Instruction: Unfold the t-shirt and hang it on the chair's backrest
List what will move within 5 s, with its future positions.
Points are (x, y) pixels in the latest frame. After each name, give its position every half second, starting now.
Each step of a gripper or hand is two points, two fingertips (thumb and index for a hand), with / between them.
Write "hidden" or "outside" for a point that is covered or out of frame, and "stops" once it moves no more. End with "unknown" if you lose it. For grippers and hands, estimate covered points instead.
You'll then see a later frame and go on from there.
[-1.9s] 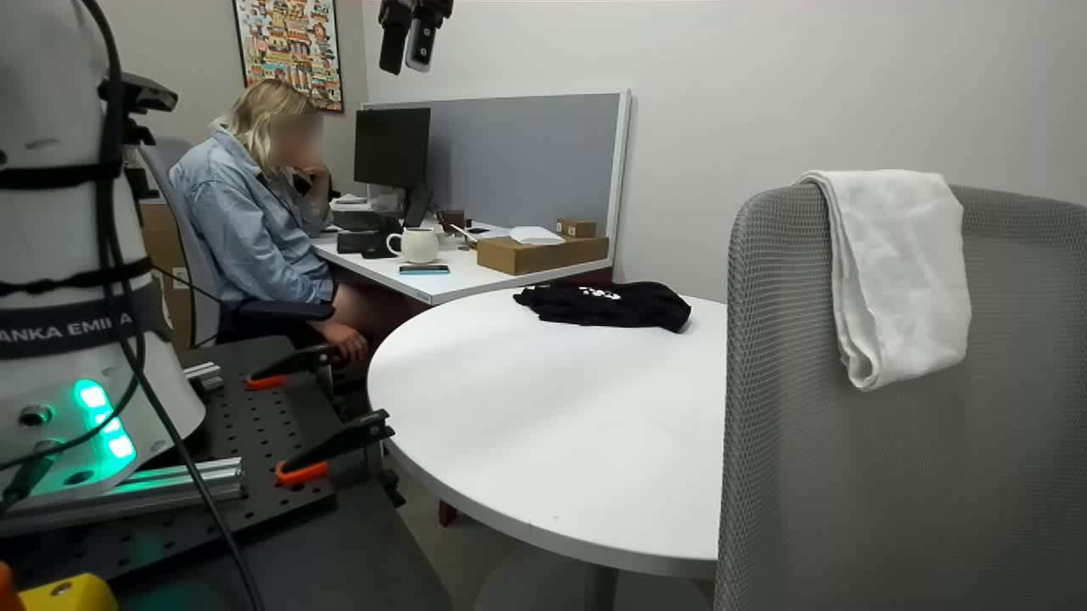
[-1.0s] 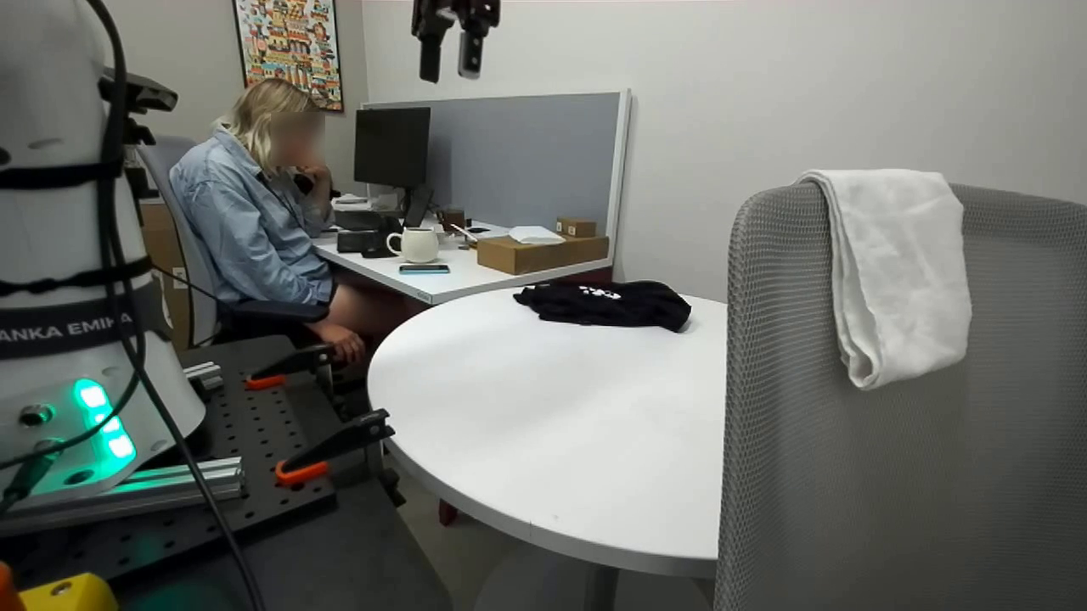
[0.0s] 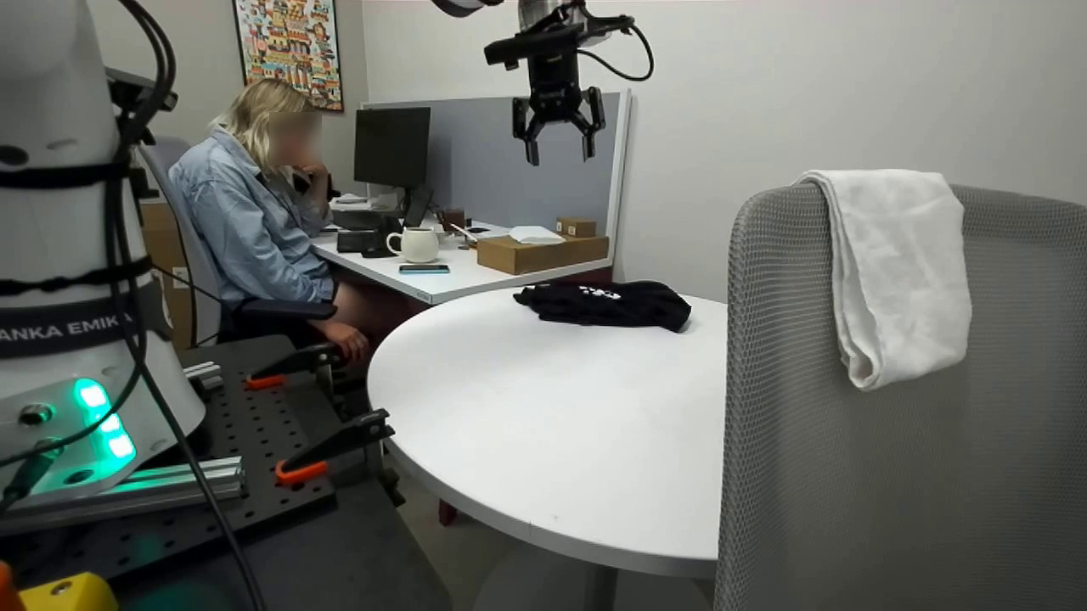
black t-shirt: (606, 304) (606, 304) (606, 304) (606, 304) (606, 304) (606, 304) (606, 304) (606, 304) (606, 303) (604, 297) (598, 274)
hand on the left: (301, 173)/(296, 165) (302, 173)/(298, 165) (302, 173)/(297, 165) (301, 173)/(296, 165) (302, 173)/(298, 165) (302, 173)/(298, 165) (301, 172)/(296, 164) (303, 168)/(299, 159) (311, 154)/(316, 142) (302, 154)/(305, 143) (284, 163)/(278, 165)
gripper: (587, 163)/(539, 168) (585, 201)/(540, 206) (576, 209)/(534, 214) (570, 212)/(528, 214) (548, 225)/(509, 224) (552, 240)/(519, 242) (551, 261)/(526, 268) (556, 279)/(535, 289) (555, 290)/(544, 297) (553, 279)/(552, 280) (570, 224)/(568, 225)

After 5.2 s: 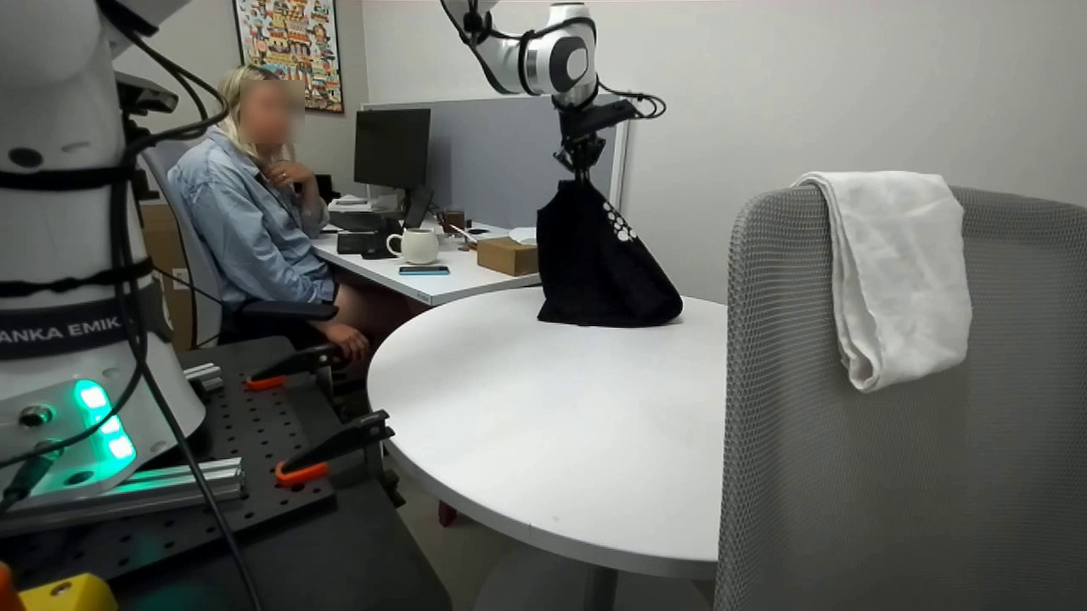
black t-shirt: (596, 265) (602, 225) (609, 185) (618, 148) (664, 159) (710, 171) (768, 183) (825, 196) (866, 232) (898, 280) (931, 328)
hand on the left: (277, 166)/(267, 173) (284, 161)/(278, 161) (291, 156)/(289, 149) (297, 151)/(298, 138) (294, 157)/(288, 151) (292, 163)/(278, 163) (292, 163)/(278, 163) (292, 163)/(278, 163) (280, 161)/(270, 157) (261, 158)/(258, 148) (243, 154)/(246, 139)
hand on the right: (367, 346)/(360, 360) (366, 347)/(359, 360) (365, 347)/(358, 361) (363, 348)/(357, 362) (363, 348)/(357, 362) (363, 348)/(357, 362) (363, 348)/(357, 362) (363, 348)/(357, 362) (353, 346)/(348, 360) (338, 344)/(335, 357) (323, 341)/(323, 355)
gripper: (584, 185)/(581, 186) (606, 77)/(604, 78) (624, 7)/(621, 8) outside outside outside outside outside outside outside outside

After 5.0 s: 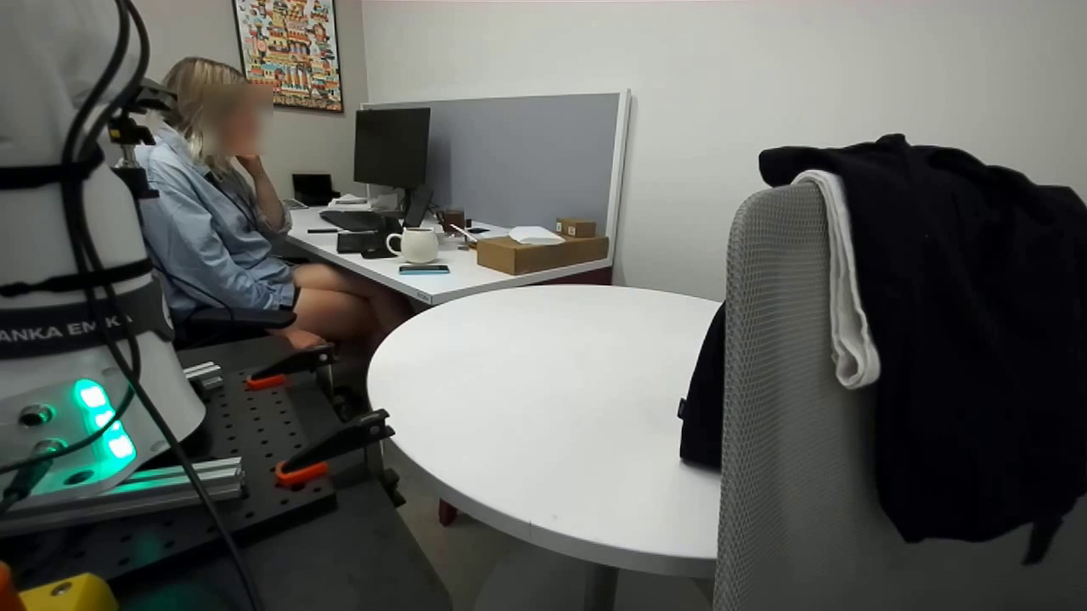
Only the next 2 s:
hand on the left: (243, 154)/(246, 139) (227, 159)/(228, 149) (190, 156)/(180, 144) (208, 158)/(203, 144) (246, 158)/(243, 147)
hand on the right: (323, 341)/(323, 355) (323, 341)/(323, 355) (323, 341)/(323, 355) (328, 339)/(328, 353) (347, 327)/(344, 343)
gripper: outside outside outside (586, 55)/(542, 61) (504, 128)/(463, 119)

